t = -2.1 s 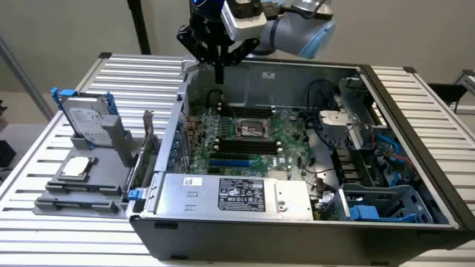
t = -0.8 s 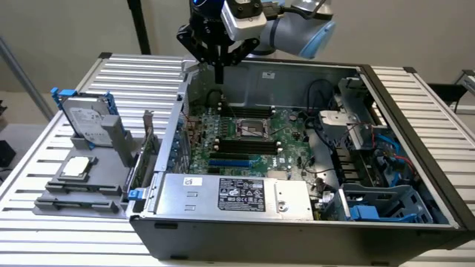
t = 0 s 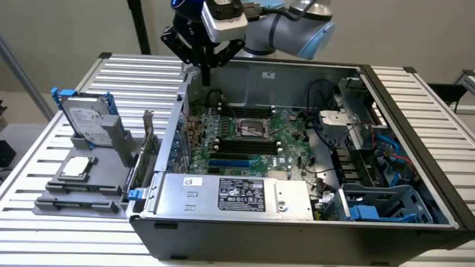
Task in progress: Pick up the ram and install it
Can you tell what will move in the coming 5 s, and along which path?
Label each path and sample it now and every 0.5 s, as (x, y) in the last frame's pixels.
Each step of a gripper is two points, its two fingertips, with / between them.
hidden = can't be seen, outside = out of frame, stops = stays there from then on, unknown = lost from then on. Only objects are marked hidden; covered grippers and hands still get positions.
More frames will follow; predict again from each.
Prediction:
gripper: (206, 81)/(205, 81) (193, 83)/(192, 83) (179, 83)/(179, 83) (166, 84)/(165, 84) (152, 85)/(152, 85) (138, 85)/(138, 85) (124, 86)/(124, 86) (110, 87)/(109, 87) (96, 88)/(95, 88) (82, 90)/(81, 90) (68, 93)/(68, 93)

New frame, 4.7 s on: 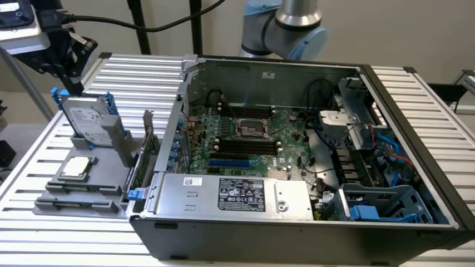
gripper: (76, 91)/(76, 91) (64, 95)/(64, 95) (57, 101)/(57, 101) (51, 110)/(50, 110) (44, 120)/(43, 120) (38, 129)/(37, 129) (37, 133)/(36, 133) stops

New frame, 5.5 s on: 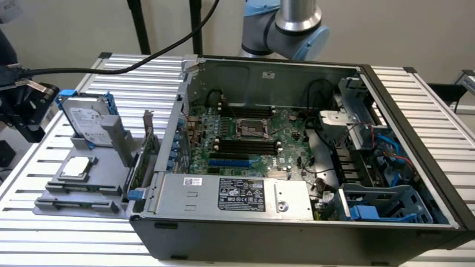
gripper: (38, 137)/(37, 137) (39, 139)/(38, 139) (39, 140)/(39, 140) (40, 142)/(40, 142) (41, 143)/(41, 143) (42, 145)/(42, 145) (43, 146)/(43, 146) (44, 148)/(43, 148) (45, 149)/(44, 150) stops

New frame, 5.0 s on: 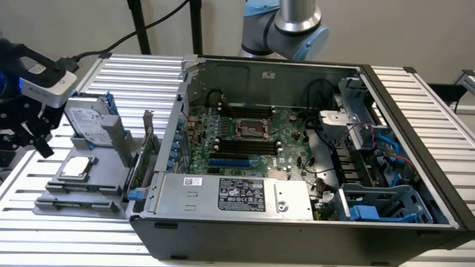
gripper: (47, 152)/(46, 153) (48, 154)/(47, 154) (49, 155)/(48, 155) (50, 156)/(49, 157) (51, 158)/(50, 158) (52, 159)/(51, 159) (52, 160)/(52, 160) (50, 163)/(50, 163) (48, 166)/(46, 168) (51, 162)/(43, 173) (53, 165)/(45, 176)

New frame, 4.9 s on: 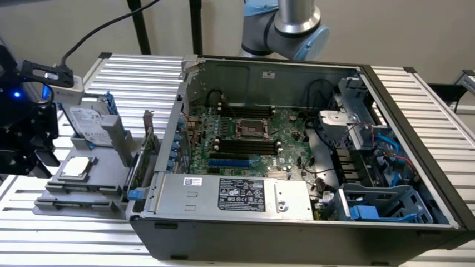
gripper: (52, 165)/(45, 175) (55, 168)/(48, 178) (57, 171)/(50, 181) (60, 174)/(53, 184) (62, 177)/(56, 187) (65, 180)/(58, 190) (67, 182)/(60, 193) (69, 185)/(63, 195) (71, 188)/(65, 198) (73, 191)/(67, 201) (75, 195)/(69, 205)

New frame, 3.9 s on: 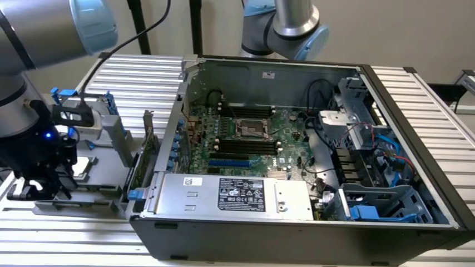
gripper: (71, 187)/(65, 197) (72, 190)/(67, 200) (74, 194)/(68, 204) (77, 197)/(72, 207) (79, 198)/(74, 208) (79, 199)/(74, 209) (78, 202)/(75, 207) (78, 204)/(77, 205) stops

